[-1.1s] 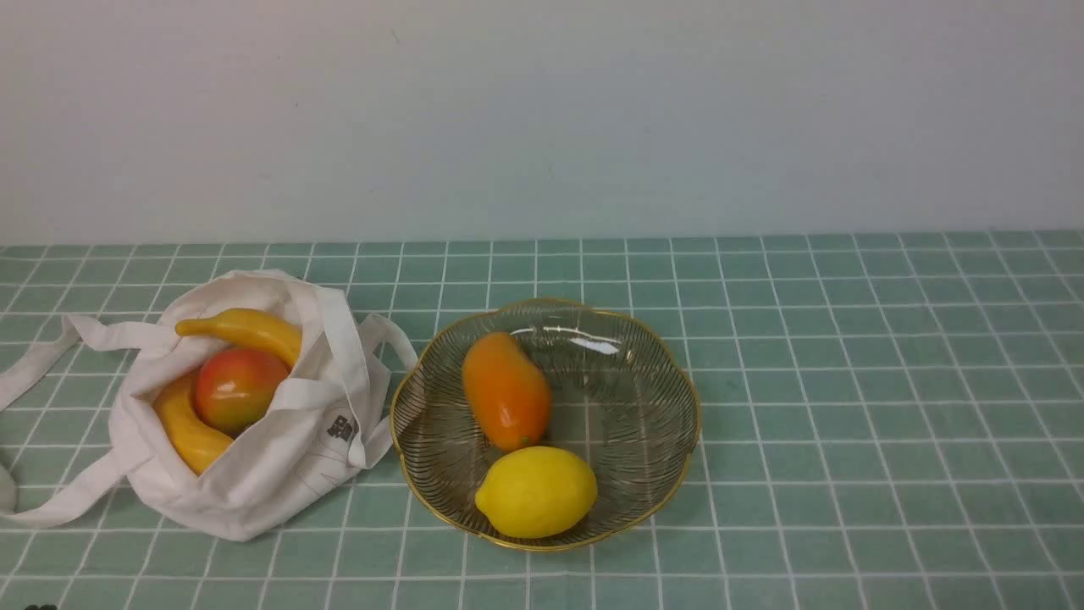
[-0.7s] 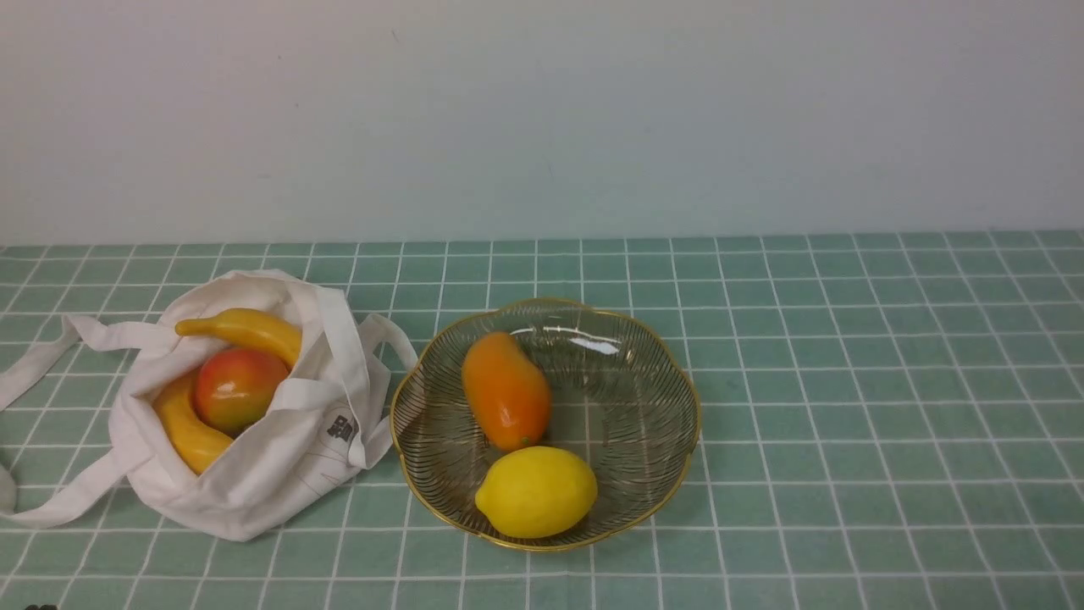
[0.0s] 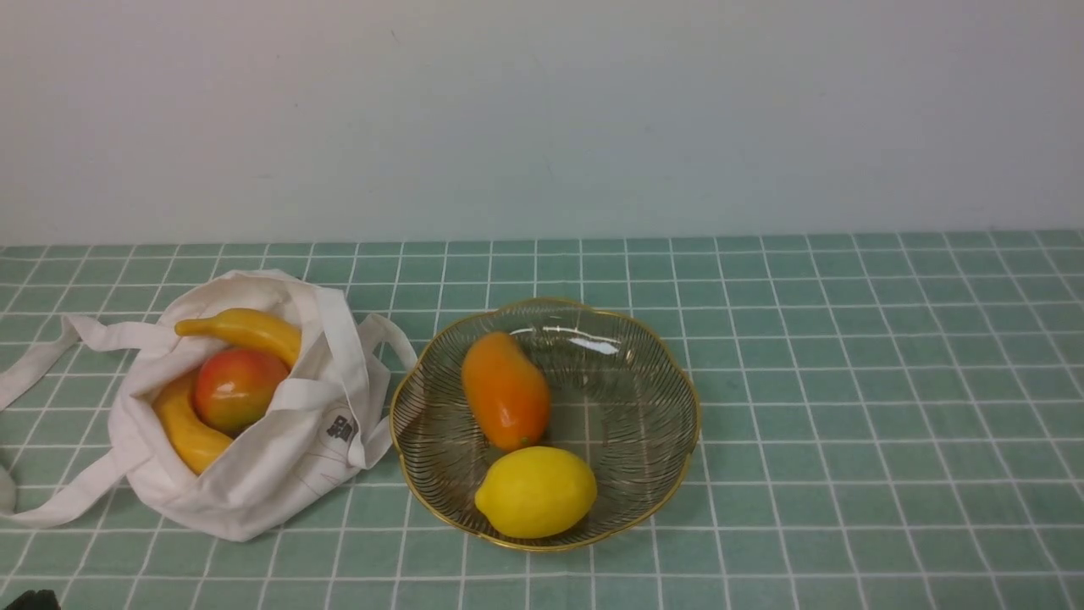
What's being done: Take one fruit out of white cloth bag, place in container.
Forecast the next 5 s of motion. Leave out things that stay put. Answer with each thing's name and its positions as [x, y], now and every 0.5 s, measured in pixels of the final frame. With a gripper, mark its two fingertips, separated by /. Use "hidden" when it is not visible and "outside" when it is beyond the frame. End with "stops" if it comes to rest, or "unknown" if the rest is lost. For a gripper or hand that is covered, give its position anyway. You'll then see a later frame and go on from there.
red-yellow pomegranate: [241, 391] [241, 391] [241, 391] [241, 391] [241, 391] [237, 391] [224, 371] [274, 326] [424, 338] [441, 418] [482, 426]
orange mango: [506, 390] [506, 390] [506, 390] [506, 390] [506, 390] [506, 390] [506, 390] [506, 390] [508, 390] [514, 390] [543, 371]
robot's left gripper: outside outside [61, 404]/[61, 404] [171, 361]/[172, 361] [199, 348]/[263, 352] [204, 381]/[281, 386] [197, 376]/[270, 382] [183, 261]/[268, 262] [399, 342]/[472, 356] [409, 382]/[487, 394] [411, 296]/[466, 304]

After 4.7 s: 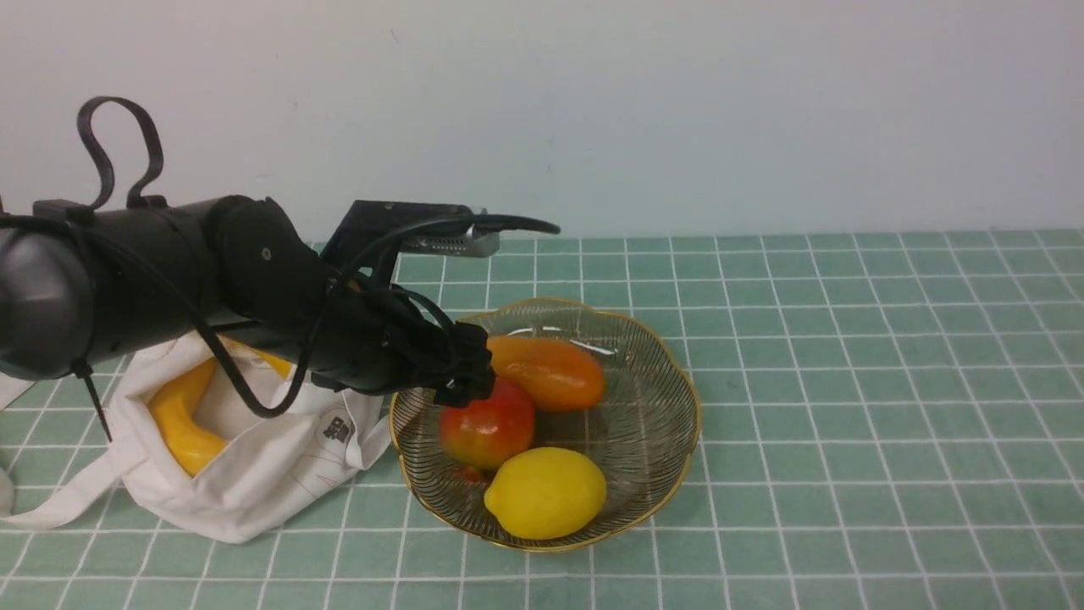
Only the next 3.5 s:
robot's left gripper: [407, 375]/[489, 387] [372, 189]/[376, 189] [146, 338]/[146, 338] [56, 442]/[56, 442] [12, 519]/[12, 519] outside stops

